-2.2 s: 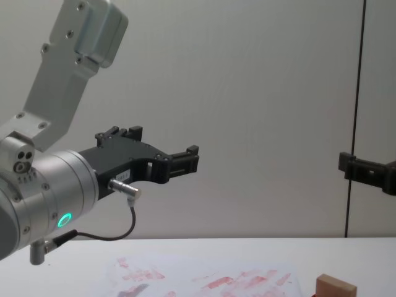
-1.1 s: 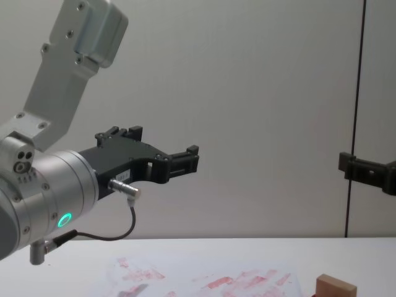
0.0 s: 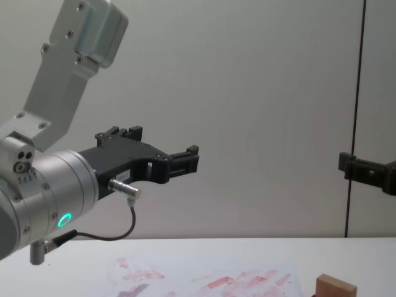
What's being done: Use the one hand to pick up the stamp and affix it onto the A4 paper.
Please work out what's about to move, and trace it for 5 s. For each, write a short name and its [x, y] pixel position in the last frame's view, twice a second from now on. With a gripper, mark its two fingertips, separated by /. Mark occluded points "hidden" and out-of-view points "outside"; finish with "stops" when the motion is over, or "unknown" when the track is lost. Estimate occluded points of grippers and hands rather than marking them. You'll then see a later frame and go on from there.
robot's right gripper: [344, 153]/outside [344, 153]/outside [344, 153]/outside [344, 153]/outside [344, 153]/outside [344, 153]/outside [344, 153]/outside [344, 154]/outside [359, 182]/outside [376, 235]/outside [351, 271]/outside

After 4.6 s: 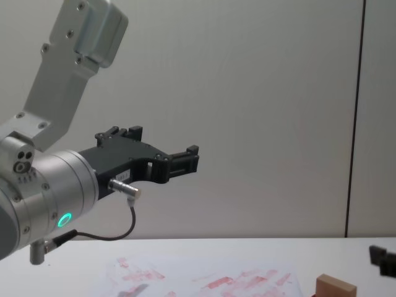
wooden stamp: [336, 293] [336, 293] [336, 293] [335, 293] [325, 286] [299, 268] [274, 250] [253, 281] [246, 296] [258, 264] [304, 246]
robot's right gripper: [373, 247]/outside [344, 277]/[391, 254] [321, 288]/[365, 265] [313, 285]/[344, 268] [319, 280]/[332, 273] [311, 251]/[321, 246] [265, 226]/[275, 221] [239, 283]/[248, 276] outside/[243, 296] [243, 255]/[252, 250] [291, 223]/[300, 219]

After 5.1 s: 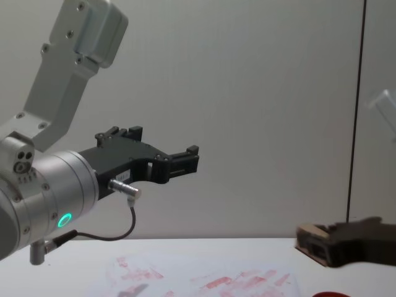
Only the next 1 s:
wooden stamp: [314, 244] [334, 274] [333, 288]
robot's right gripper: [302, 231]/[311, 226] [321, 264]/[331, 258] [318, 280]/[328, 274]

